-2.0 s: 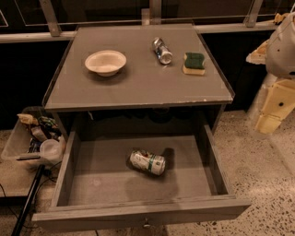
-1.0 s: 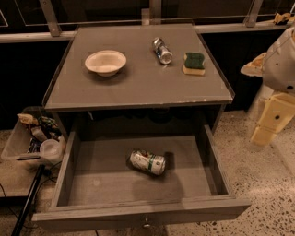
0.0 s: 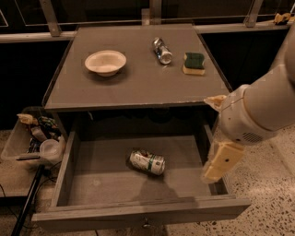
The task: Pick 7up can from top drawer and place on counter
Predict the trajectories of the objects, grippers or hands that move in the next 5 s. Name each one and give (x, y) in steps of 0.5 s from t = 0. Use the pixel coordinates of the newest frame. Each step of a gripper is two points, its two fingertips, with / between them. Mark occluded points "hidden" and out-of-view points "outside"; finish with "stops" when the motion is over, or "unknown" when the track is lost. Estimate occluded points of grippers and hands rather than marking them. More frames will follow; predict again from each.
robot gripper with yellow fingers: (205, 180)/(205, 100) (183, 174)/(191, 104) (172, 175)/(185, 111) (165, 179)/(183, 120) (158, 183)/(181, 130) (150, 183)/(173, 132) (144, 186)/(165, 137) (140, 190)/(160, 142) (139, 190)/(158, 145) (139, 190)/(156, 149) (140, 187)/(155, 151)

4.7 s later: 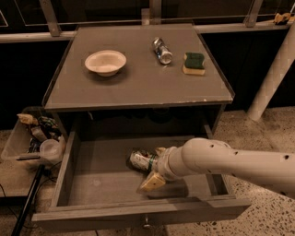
white and green 7up can: (147, 162) (146, 163) (144, 164) (143, 161) (145, 150) (148, 139) (154, 113) (160, 88) (157, 82) (153, 73) (153, 60)
robot gripper with yellow fingers: (138, 190)/(156, 150) (140, 186)/(155, 152) (142, 181)/(153, 154) (145, 174)/(153, 151) (148, 164)/(156, 140) (151, 154)/(158, 128) (158, 129)/(165, 102) (165, 105)/(172, 77) (162, 99)/(168, 71) (157, 88)/(164, 62) (157, 74)/(164, 50)

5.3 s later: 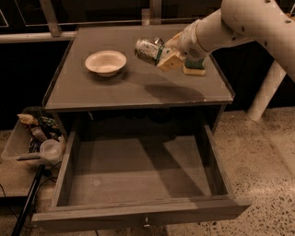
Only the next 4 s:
white and green 7up can: (154, 53) (153, 57) (152, 60) (150, 64) (149, 67) (147, 70) (147, 71) (147, 72) (146, 74)
robot gripper with yellow fingers: (158, 66)/(165, 45) (157, 69)/(164, 48) (156, 71)/(162, 51) (155, 74)/(161, 54) (153, 77)/(159, 57) (152, 79)/(158, 60) (152, 80)/(157, 61) (152, 83)/(157, 62) (152, 85)/(157, 62)

